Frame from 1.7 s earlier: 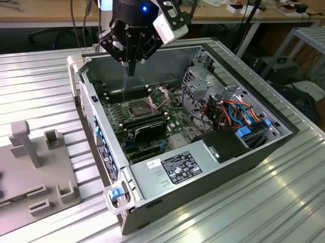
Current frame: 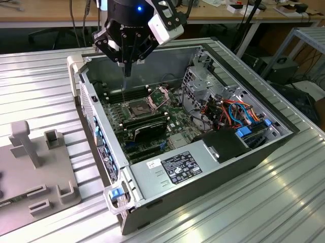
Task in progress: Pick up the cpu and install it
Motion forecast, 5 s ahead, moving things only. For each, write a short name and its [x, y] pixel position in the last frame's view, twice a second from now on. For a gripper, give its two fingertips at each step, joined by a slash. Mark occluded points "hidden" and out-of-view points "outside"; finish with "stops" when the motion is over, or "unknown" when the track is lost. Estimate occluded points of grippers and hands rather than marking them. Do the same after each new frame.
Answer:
gripper: [128, 75]/[127, 75] [123, 75]/[123, 75] [120, 76]/[120, 76] [117, 76]/[117, 76] [115, 77]/[114, 77] [109, 78]/[109, 78] [106, 78]/[105, 78] [102, 79]/[102, 79] [98, 80]/[98, 80] [95, 80]/[95, 80] [91, 81]/[91, 81]

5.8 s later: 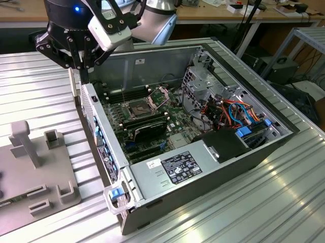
gripper: [85, 82]/[85, 82] [80, 83]/[80, 83] [76, 83]/[76, 83] [72, 84]/[72, 84] [69, 85]/[69, 85] [66, 85]/[65, 85] [63, 86]/[63, 86] [60, 86]/[59, 86] [57, 87]/[57, 87] [55, 87]/[54, 87] [52, 88]/[51, 88]

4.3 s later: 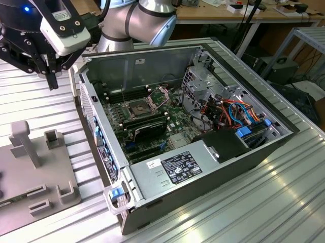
gripper: [55, 87]/[55, 87] [53, 87]/[52, 87] [50, 88]/[50, 88] [46, 89]/[46, 89] [44, 89]/[43, 89] [41, 89]/[41, 89] [38, 90]/[38, 90] [35, 90]/[35, 90] [31, 91]/[31, 91] [27, 92]/[27, 92] [23, 93]/[23, 93]

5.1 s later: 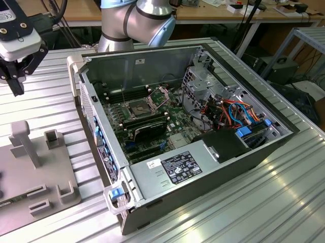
gripper: [22, 93]/[22, 93] [19, 93]/[19, 93] [15, 94]/[15, 94] [11, 95]/[11, 95] [8, 95]/[7, 95] [4, 96]/[3, 96] [0, 97]/outside outside outside outside outside

